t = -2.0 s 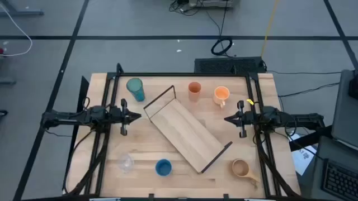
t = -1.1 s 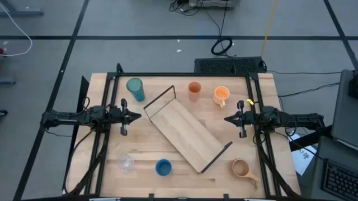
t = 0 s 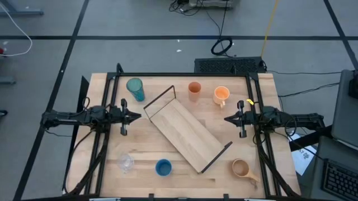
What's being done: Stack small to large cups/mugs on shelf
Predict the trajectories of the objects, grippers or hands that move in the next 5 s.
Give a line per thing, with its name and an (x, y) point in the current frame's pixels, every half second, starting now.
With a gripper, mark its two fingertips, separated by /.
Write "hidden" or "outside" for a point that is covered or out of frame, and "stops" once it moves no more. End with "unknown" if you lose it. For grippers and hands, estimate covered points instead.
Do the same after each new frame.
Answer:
robot's left gripper: (141, 115)/(141, 117) (141, 115)/(141, 117) (141, 115)/(141, 117) (141, 115)/(141, 117) (141, 115)/(141, 117) (141, 115)/(141, 117) (141, 115)/(141, 117) (141, 115)/(141, 116) (137, 110)/(137, 111) (129, 102)/(128, 103) (126, 95)/(126, 96)
robot's right gripper: (224, 120)/(224, 120) (224, 120)/(224, 120) (224, 120)/(224, 120) (225, 118)/(225, 118) (225, 112)/(225, 112) (226, 105)/(226, 105) (225, 101)/(225, 101) stops

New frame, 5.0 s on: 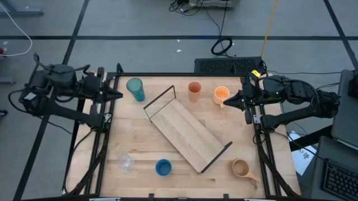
robot's left gripper: (126, 95)/(126, 96) (131, 92)/(131, 94) (133, 98)/(133, 99) (148, 109)/(148, 110) (152, 114)/(152, 116) (153, 116)/(154, 117) (156, 117)/(156, 118) (156, 119)/(156, 120) stops
robot's right gripper: (223, 103)/(223, 103) (221, 104)/(221, 104) (216, 101)/(216, 101) (209, 96)/(209, 96) (207, 90)/(207, 90) (204, 81)/(204, 81) (202, 80)/(202, 80) (195, 90)/(195, 88) (195, 95)/(195, 90) (193, 96)/(194, 90) (195, 94)/(195, 91)

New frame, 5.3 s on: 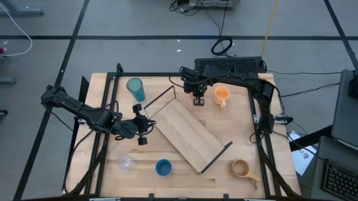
salmon pink plastic cup: (194, 92) (193, 94) (192, 96) (191, 97) (192, 96) (189, 99) (189, 98) (190, 99) (192, 96) (189, 96) (184, 97)
robot's right gripper: (196, 94)/(196, 94) (198, 95)/(198, 95) (200, 101)/(200, 101) (199, 103)/(199, 103) (200, 104)/(200, 104) (198, 106)/(198, 106) (198, 106)/(198, 106) (198, 106)/(198, 106) (198, 102)/(198, 102) (198, 101)/(198, 101) (190, 98)/(190, 98)

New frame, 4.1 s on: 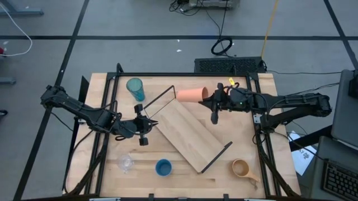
salmon pink plastic cup: (192, 95) (188, 96) (184, 97) (181, 99) (180, 100) (177, 102) stops
robot's right gripper: (199, 101)/(199, 101) (197, 101)/(197, 101) (188, 98)/(188, 98) (183, 103)/(183, 103) (182, 100)/(182, 100) (177, 103)/(177, 103) (177, 106)/(177, 105) (177, 107)/(178, 106) (176, 109)/(178, 104) (176, 108)/(178, 102) (179, 107)/(181, 100)

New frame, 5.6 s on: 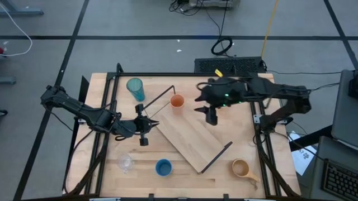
robot's right gripper: (195, 109)/(195, 101) (202, 113)/(203, 104) (202, 119)/(202, 110) (204, 116)/(205, 108) (206, 110)/(209, 103) (208, 110)/(211, 104) (210, 109)/(214, 103) (211, 109)/(215, 103) (216, 107)/(219, 103) (224, 105)/(226, 102) (225, 98)/(227, 95)

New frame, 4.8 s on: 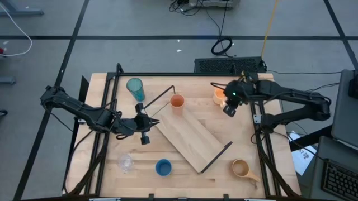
robot's right gripper: (225, 101)/(227, 98) (223, 95)/(225, 91) (223, 92)/(225, 87) (221, 91)/(224, 85) (223, 92)/(225, 86) (220, 96)/(222, 89) (218, 100)/(219, 93) stops

